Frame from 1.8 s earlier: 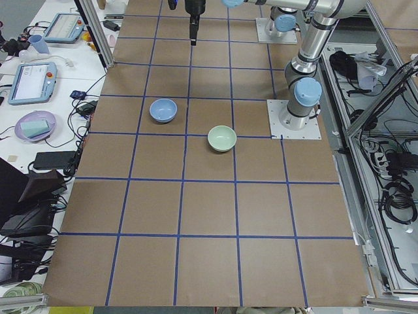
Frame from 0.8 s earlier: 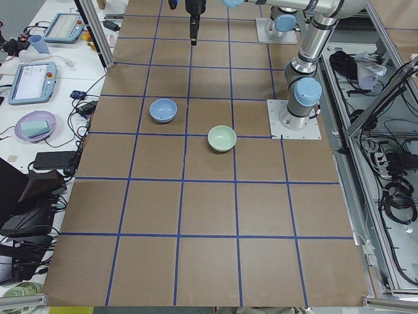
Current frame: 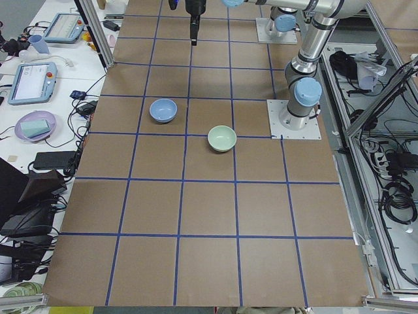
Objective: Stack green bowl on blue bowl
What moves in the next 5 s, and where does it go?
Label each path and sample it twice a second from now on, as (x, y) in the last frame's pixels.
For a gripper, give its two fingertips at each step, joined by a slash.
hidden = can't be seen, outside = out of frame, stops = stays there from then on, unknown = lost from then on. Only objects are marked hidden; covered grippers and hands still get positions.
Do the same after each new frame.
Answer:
robot's left gripper: (194, 47)/(195, 34) (193, 65)/(195, 51) (199, 102)/(201, 86) (208, 136)/(210, 119) (213, 150)/(216, 133) (216, 156)/(219, 139) (219, 159)/(221, 142) (221, 158)/(222, 146) (222, 154)/(222, 149) stops

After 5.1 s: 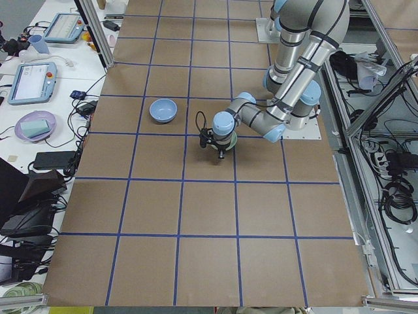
green bowl: (222, 138) (220, 137) (212, 130) (195, 117) (177, 102) (168, 100) (162, 100) (158, 101) (159, 103) (160, 105) (162, 107)
robot's left gripper: (221, 154)/(222, 151) (219, 153)/(219, 151) (211, 146)/(211, 144) (191, 126)/(191, 125) (176, 115)/(176, 113) (164, 113)/(163, 111) (160, 113)/(160, 112) (158, 113)/(158, 111) (160, 114)/(160, 112) (161, 114)/(161, 113) (162, 118)/(162, 111)

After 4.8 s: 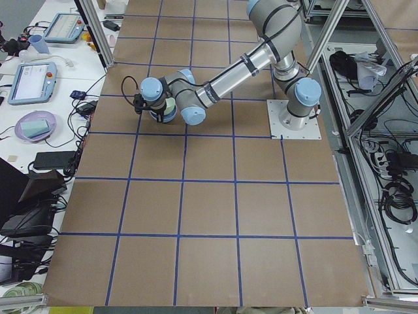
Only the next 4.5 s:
robot's left gripper: (162, 116)/(162, 113) (163, 121)/(162, 105) (164, 108)/(164, 91) (174, 78)/(174, 63) (188, 57)/(189, 43) (197, 48)/(197, 35) stops

